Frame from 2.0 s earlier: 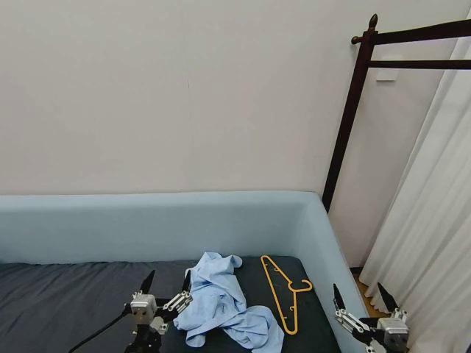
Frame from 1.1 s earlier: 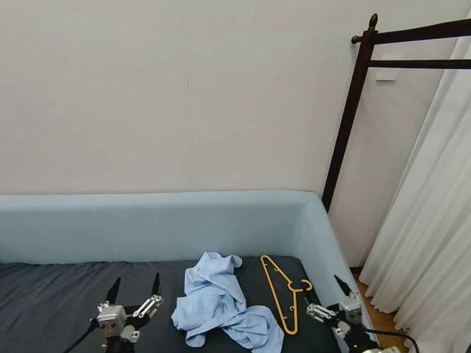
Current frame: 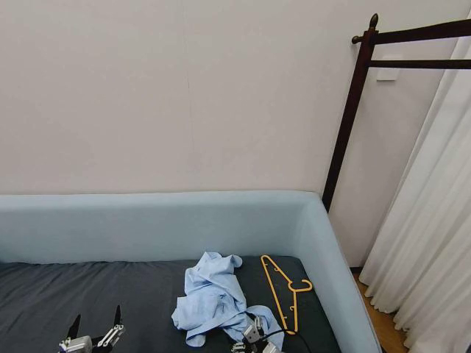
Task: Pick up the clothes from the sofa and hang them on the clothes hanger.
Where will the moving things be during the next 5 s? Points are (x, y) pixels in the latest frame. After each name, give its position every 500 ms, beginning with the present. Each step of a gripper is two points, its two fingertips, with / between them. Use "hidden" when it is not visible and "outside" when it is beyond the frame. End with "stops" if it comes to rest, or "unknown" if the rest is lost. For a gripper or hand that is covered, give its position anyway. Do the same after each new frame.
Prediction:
light blue shirt: (223, 306) (223, 306) (224, 296) (226, 285) (244, 243) (260, 237) (270, 244) (261, 307) stops
robot's left gripper: (80, 319)/(116, 309) (84, 319)/(120, 310) (88, 314)/(124, 305) (88, 310)/(125, 302) (91, 304)/(128, 297) (91, 306)/(127, 298) (94, 308)/(130, 300) (92, 314)/(128, 305) (96, 314)/(132, 306) (94, 316)/(130, 308) (91, 317)/(128, 309)
robot's right gripper: (245, 314)/(229, 334) (245, 315)/(235, 324) (241, 313)/(241, 313) (245, 249)/(245, 249) (259, 192)/(259, 192) (274, 116)/(274, 116) (276, 167)/(275, 167) (277, 246)/(276, 246) (283, 239)/(271, 246) (279, 281)/(256, 284) (277, 314)/(257, 324)

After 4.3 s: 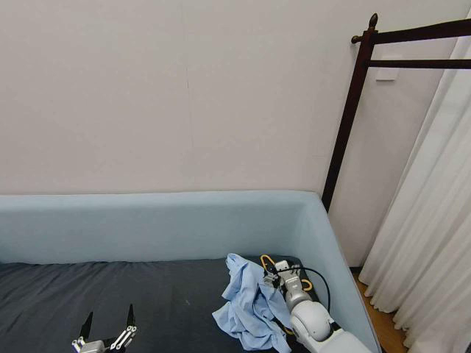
light blue shirt: (259, 309) (260, 309) (261, 309) (261, 309) (247, 292) (265, 261) (273, 267) (270, 300) (264, 310) (259, 313) (254, 316)
robot's left gripper: (93, 315)/(129, 308) (90, 317)/(127, 308) (95, 316)/(131, 308) (93, 318)/(129, 308) (92, 316)/(129, 307) (92, 313)/(129, 304) (90, 310)/(127, 301) (90, 313)/(126, 304) (72, 320)/(111, 310) (78, 321)/(116, 310) (77, 324)/(115, 312)
robot's right gripper: (287, 261)/(267, 268) (275, 306)/(252, 314) (278, 321)/(265, 327) (270, 326)/(270, 326) (256, 269)/(256, 269) (281, 168)/(281, 168) (302, 165)/(302, 165) (246, 323)/(246, 323) (196, 323)/(194, 322) (196, 310)/(179, 311) (223, 309)/(197, 312)

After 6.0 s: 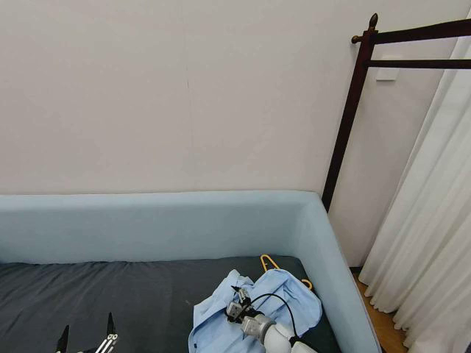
light blue shirt: (254, 316) (254, 316) (254, 313) (239, 274) (230, 265) (229, 266) (229, 267) (229, 268) (225, 267) (194, 248) (165, 222)
robot's left gripper: (69, 329)/(108, 316) (76, 328)/(114, 316) (77, 326)/(114, 315) (125, 288)/(156, 287) (154, 279)/(182, 282) (171, 287)/(198, 290) (197, 291)/(222, 295) (209, 285)/(220, 287) (201, 280)/(201, 280) (144, 217)/(144, 217) (60, 108)/(60, 108)
robot's right gripper: (233, 288)/(225, 306) (225, 298)/(222, 304) (218, 263)/(218, 263) (211, 172)/(210, 172) (215, 154)/(215, 154) (215, 159)/(215, 159) (216, 161)/(216, 161) (216, 167)/(216, 167) (210, 168)/(210, 168) (236, 153)/(236, 153) (242, 88)/(242, 88)

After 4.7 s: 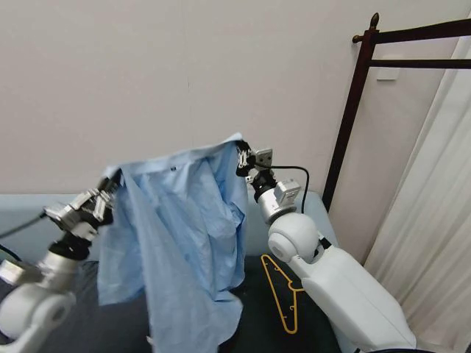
light blue shirt: (178, 239) (157, 211) (184, 290) (188, 302) (176, 314) (175, 313) (176, 312) (175, 311) (174, 311) (173, 312) (170, 315)
yellow clothes hanger: (286, 293) (286, 293) (286, 293) (286, 293) (286, 293) (286, 293) (287, 293) (278, 277) (264, 264) (239, 280) (222, 291)
robot's left gripper: (112, 165)/(112, 165) (63, 115)/(63, 115) (123, 217)/(123, 217) (131, 242)/(131, 242) (130, 250)/(130, 250) (132, 244)/(133, 245) (134, 243)/(134, 243) (135, 242)/(135, 242) (131, 236)/(131, 236) (147, 237)/(147, 237) (151, 248)/(151, 248)
robot's right gripper: (240, 135)/(240, 135) (242, 95)/(242, 95) (247, 213)/(247, 213) (262, 260)/(255, 265) (295, 290)/(278, 298) (303, 294)/(284, 297) (303, 301)/(293, 302) (302, 296)/(301, 296) (290, 276)/(289, 277) (264, 289)/(263, 290) (249, 292)/(248, 294)

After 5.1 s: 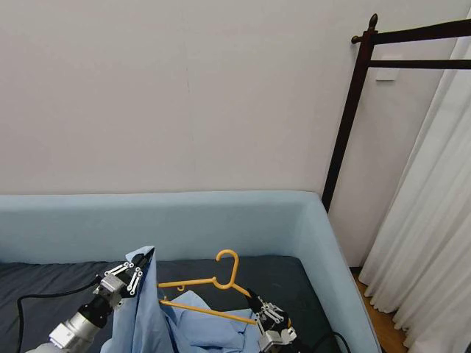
light blue shirt: (169, 316) (171, 315) (174, 315) (183, 315) (178, 310) (183, 303) (192, 300) (194, 297) (195, 297) (188, 303) (177, 309)
yellow clothes hanger: (219, 293) (210, 277) (210, 279) (230, 286) (219, 283) (221, 273) (227, 263) (228, 259) (231, 258) (219, 264) (200, 270)
robot's left gripper: (150, 251)/(150, 251) (178, 265)/(178, 265) (178, 269)/(178, 270) (182, 266)/(182, 267) (206, 289)/(207, 289) (220, 307)/(220, 307) (211, 303)/(212, 304) (194, 294)/(206, 309) (152, 283)/(173, 318) (152, 255)/(165, 293) (145, 251)/(149, 287)
robot's right gripper: (250, 292)/(249, 293) (240, 276)/(239, 277) (243, 277)/(242, 278) (259, 289)/(258, 290) (246, 284)/(244, 285) (252, 270)/(251, 271) (258, 262)/(257, 263) (262, 257)/(260, 258) (265, 256)/(263, 257) (256, 258)/(255, 259) (224, 267)/(223, 268)

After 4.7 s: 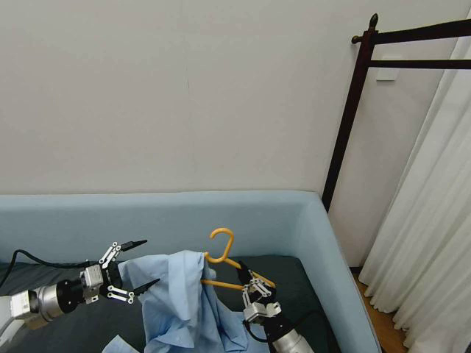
light blue shirt: (184, 307) (172, 310) (166, 312) (164, 313) (160, 316) (153, 322) (152, 327) (154, 329) (155, 327) (162, 321) (178, 311)
yellow clothes hanger: (210, 268) (193, 271) (187, 270) (188, 268) (178, 268) (162, 279) (154, 290) (153, 293) (155, 288) (157, 280) (162, 276)
robot's left gripper: (145, 244)/(156, 279) (144, 257)/(144, 289) (146, 268)/(146, 279) (148, 274)/(148, 277) (141, 267)/(141, 269) (124, 286)/(124, 288) (118, 301)/(118, 303) (117, 299)/(117, 301) (122, 296)/(122, 298) (120, 276)/(121, 278) (130, 283)/(130, 285)
robot's right gripper: (241, 265)/(240, 266) (221, 267)/(220, 268) (218, 265)/(217, 266) (218, 264)/(217, 265) (223, 264)/(205, 277) (238, 299)/(218, 318) (237, 314)/(219, 336) (237, 318)/(223, 336) (232, 317)/(228, 321) (233, 281)/(232, 281) (254, 245)/(254, 245)

